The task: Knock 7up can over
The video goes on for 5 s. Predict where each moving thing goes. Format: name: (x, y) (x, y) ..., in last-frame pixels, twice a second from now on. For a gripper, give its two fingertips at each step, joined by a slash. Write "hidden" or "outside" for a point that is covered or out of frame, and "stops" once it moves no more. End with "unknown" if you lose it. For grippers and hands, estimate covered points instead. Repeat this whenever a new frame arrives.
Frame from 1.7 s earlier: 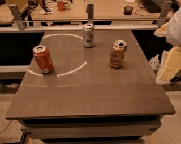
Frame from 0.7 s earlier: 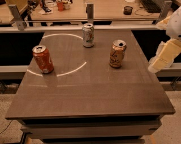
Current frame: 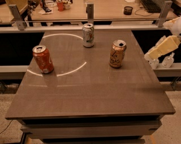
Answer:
robot gripper with yellow fingers: (146, 57)/(164, 24) (145, 50)/(165, 23) (144, 43)/(166, 21) (142, 39)/(166, 19) (141, 39)/(165, 19) (129, 37)/(152, 18) (119, 35)/(139, 20) (109, 36)/(127, 22) (100, 36)/(115, 22) (93, 37)/(108, 23) (90, 39)/(104, 24)

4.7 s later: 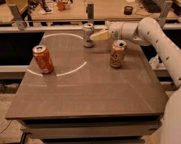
silver 7up can: (88, 35) (88, 35) (88, 35) (88, 35) (88, 35) (89, 35) (90, 33) (96, 25) (103, 20) (108, 26) (113, 31)
robot gripper with yellow fingers: (91, 38)/(106, 23) (89, 39)/(103, 25) (86, 41)/(100, 26) (83, 42)/(97, 27) (81, 42)/(93, 28) (83, 39)/(90, 31) (84, 36)/(90, 30) (91, 29)/(96, 21) (97, 26)/(102, 15) (106, 33)/(105, 21) (114, 40)/(109, 26)

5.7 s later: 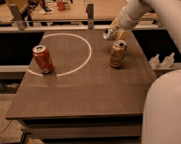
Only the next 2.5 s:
silver 7up can: (114, 33) (111, 34) (109, 37) (106, 40) (105, 43) (104, 45)
robot gripper with yellow fingers: (119, 41)/(108, 29) (116, 42)/(105, 31) (114, 45)/(103, 33) (111, 48)/(100, 37) (109, 51)/(99, 39) (108, 52)/(98, 41)

